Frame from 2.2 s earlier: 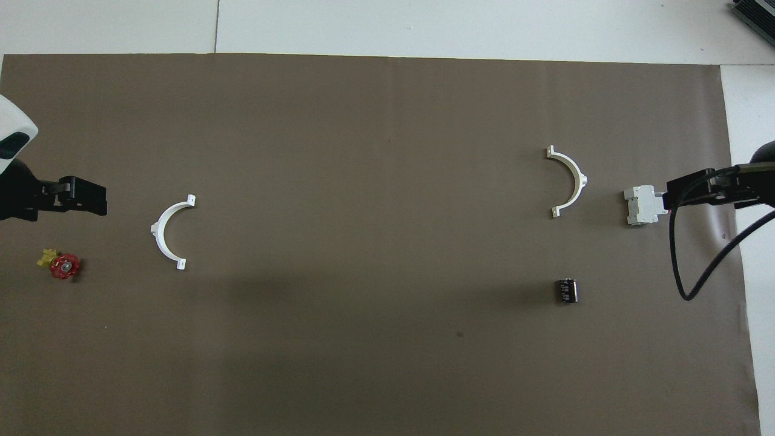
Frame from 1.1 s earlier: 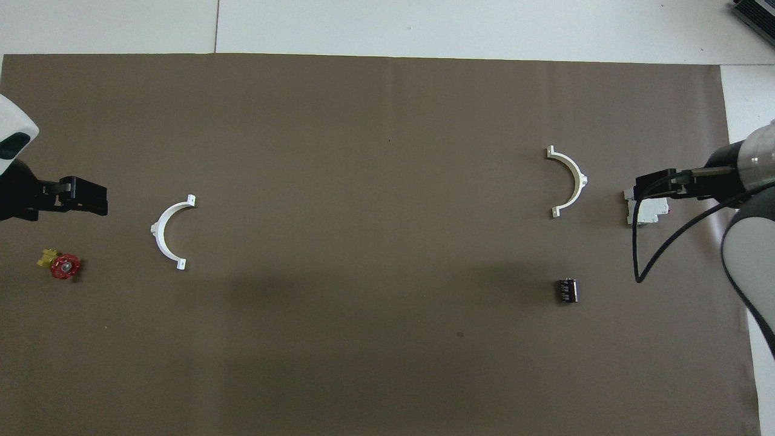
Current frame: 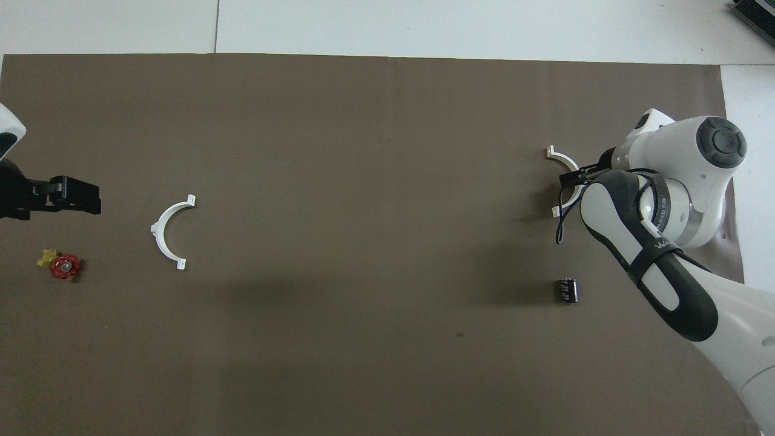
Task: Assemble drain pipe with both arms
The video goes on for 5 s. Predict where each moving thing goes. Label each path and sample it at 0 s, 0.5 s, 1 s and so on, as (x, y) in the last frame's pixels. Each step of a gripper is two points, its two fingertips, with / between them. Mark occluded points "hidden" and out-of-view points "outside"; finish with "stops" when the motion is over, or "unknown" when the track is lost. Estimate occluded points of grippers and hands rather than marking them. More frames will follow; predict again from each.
white half-ring pipe clamp: (568, 182) (567, 185) (520, 175) (442, 191) (413, 208) (410, 213) (405, 215) (401, 219) stops
robot's left gripper: (89, 204)/(21, 211) (88, 204)/(20, 211) (86, 204)/(19, 211) (87, 204)/(19, 211) (87, 204)/(19, 211) (86, 204)/(19, 211) (87, 204)/(19, 211) (87, 204)/(19, 211) (87, 204)/(19, 211) (87, 204)/(19, 211) (111, 209)/(50, 215)
robot's right gripper: (604, 172)/(568, 182) (589, 176)/(578, 180) (556, 166)/(547, 167) (458, 190)/(448, 189) (432, 210)/(423, 210) (428, 211)/(419, 211) (427, 212)/(418, 212) (422, 214)/(413, 215) (419, 218)/(411, 219) (448, 204)/(415, 203) (576, 171)/(524, 166)

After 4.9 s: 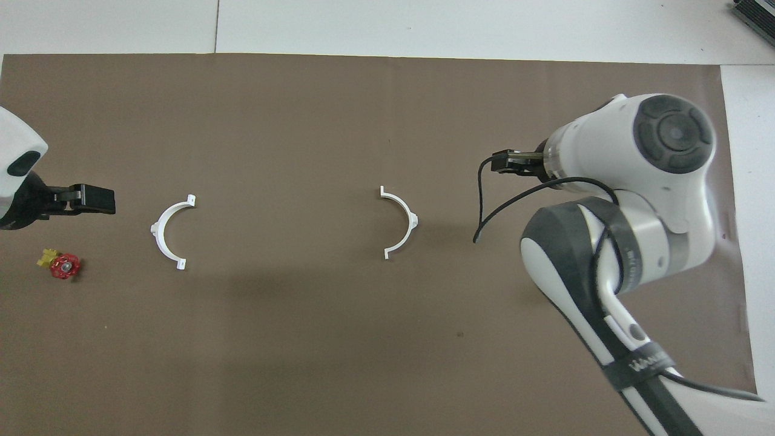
white half-ring pipe clamp: (172, 231) (172, 231) (172, 231) (172, 231) (172, 231) (172, 231) (176, 232) (188, 234) (248, 215) (307, 206) (322, 211)
robot's left gripper: (106, 205)/(43, 211) (140, 218)/(86, 233) (166, 232)/(121, 251) (172, 242)/(129, 261) (182, 241)/(142, 260) (182, 242)/(143, 261) (170, 249)/(161, 253) (182, 242)/(179, 244) (253, 230)/(250, 232) (307, 224)/(305, 226) (325, 230)/(323, 233)
robot's right gripper: (549, 173)/(498, 167) (693, 193)/(631, 188) (733, 209)/(665, 206) (747, 208)/(676, 213) (753, 208)/(682, 214) (744, 209)/(674, 215) stops

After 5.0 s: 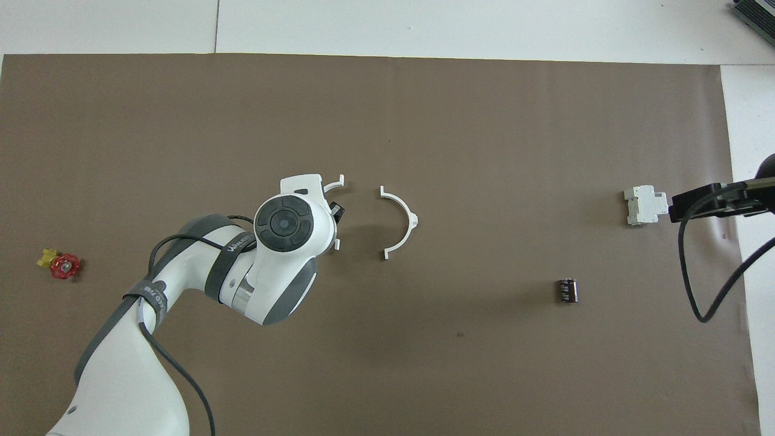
white half-ring pipe clamp: (322, 211) (325, 219) (321, 209) (335, 210) (335, 215) (343, 219) (346, 214) (346, 216) stops
robot's left gripper: (324, 229)/(322, 232) (327, 236)/(325, 239) (325, 229)/(323, 232) (342, 229)/(340, 232) (342, 233)/(340, 236) (350, 238)/(349, 241) (354, 232)/(352, 235) (353, 234)/(351, 237) stops

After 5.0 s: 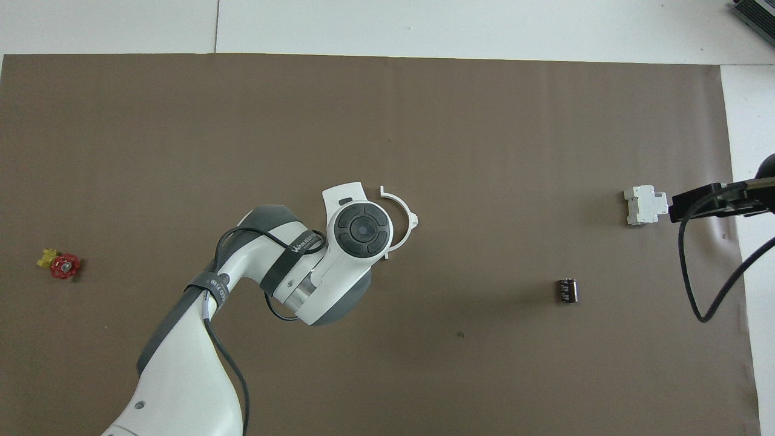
white half-ring pipe clamp: (346, 220) (346, 218) (352, 219) (359, 220) (360, 220) stops
robot's left gripper: (349, 238)/(348, 241) (348, 238)/(346, 240) (353, 240)/(352, 243) (361, 239)/(360, 242) (363, 238)/(361, 240) (364, 236)/(363, 239) (366, 236)/(365, 239) (369, 238)/(367, 240) (369, 238)/(367, 241) (374, 230)/(362, 251) (375, 224)/(353, 259)

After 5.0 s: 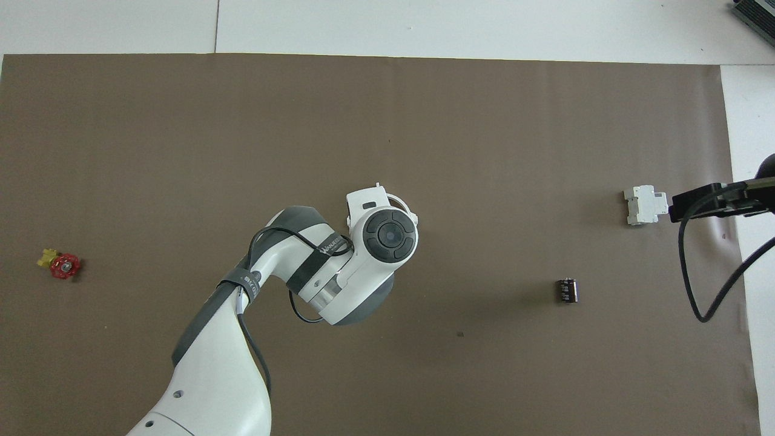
robot's left gripper: (376, 224)/(354, 259) (354, 214)/(329, 249) (270, 201)/(229, 233) (212, 195)/(163, 220) (153, 202)/(96, 217) (82, 220)/(15, 228) (81, 237)/(11, 241) (92, 246)/(23, 250) (68, 246)/outside (62, 237)/outside (70, 221)/outside

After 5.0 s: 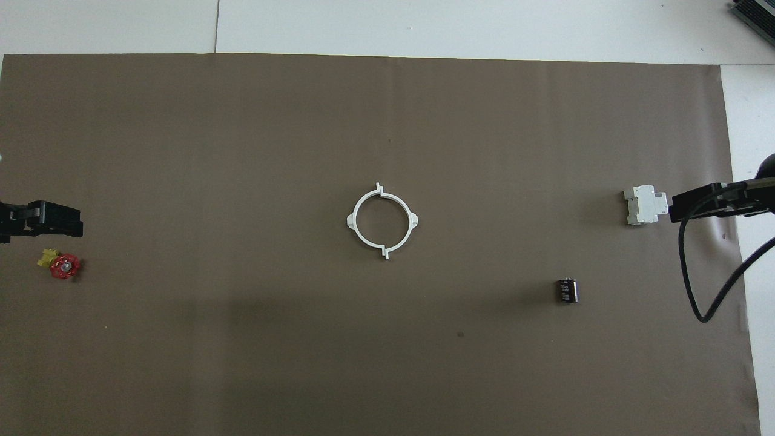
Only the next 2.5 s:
robot's left gripper: (69, 218)/outside (94, 216)/(27, 220) (94, 207)/(26, 211) (92, 205)/(25, 209) (85, 201)/(16, 206) (85, 201)/(16, 205)

